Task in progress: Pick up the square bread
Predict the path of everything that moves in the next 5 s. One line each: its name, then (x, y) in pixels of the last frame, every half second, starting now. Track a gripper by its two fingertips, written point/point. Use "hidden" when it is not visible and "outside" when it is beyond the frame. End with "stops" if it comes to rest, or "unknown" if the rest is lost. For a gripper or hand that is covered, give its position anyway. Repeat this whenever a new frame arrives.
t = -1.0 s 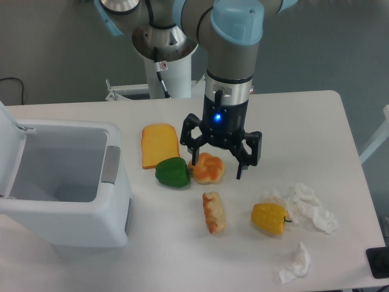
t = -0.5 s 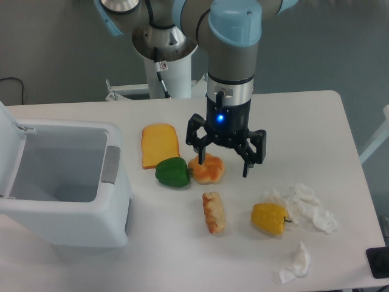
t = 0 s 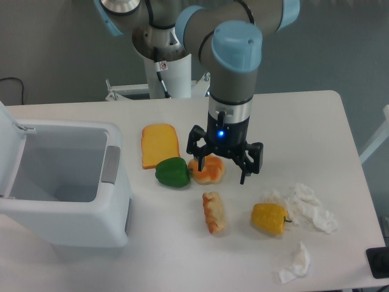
gripper: (242, 182)/(203, 170) (232, 189)/(195, 178) (230, 196)/(194, 191) (229, 205)/(195, 201) (234, 215)/(200, 211) (235, 216)/(202, 213) (234, 215)/(201, 212) (234, 215)/(202, 212) (233, 215)/(200, 211) (228, 214)/(202, 212) (225, 215)/(205, 213)

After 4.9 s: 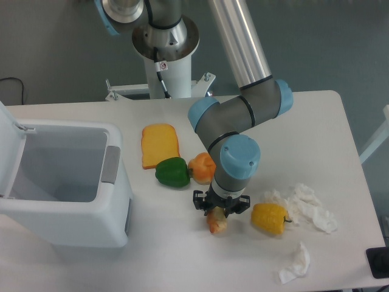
golden-brown oblong bread piece: (216, 214) (218, 214) (219, 215) (218, 214) (217, 214) (217, 214) (216, 215) (219, 216) (229, 217) (238, 204) (247, 192)
gripper: (225, 215)/(205, 213) (229, 214)/(209, 212) (230, 220)/(209, 218) (239, 217)/(207, 214) (235, 215)/(203, 211) (229, 216)/(201, 213) (225, 216)/(207, 214) (222, 216)/(214, 214) (233, 216)/(222, 212) (248, 203)/(236, 197) (251, 191)/(239, 185)

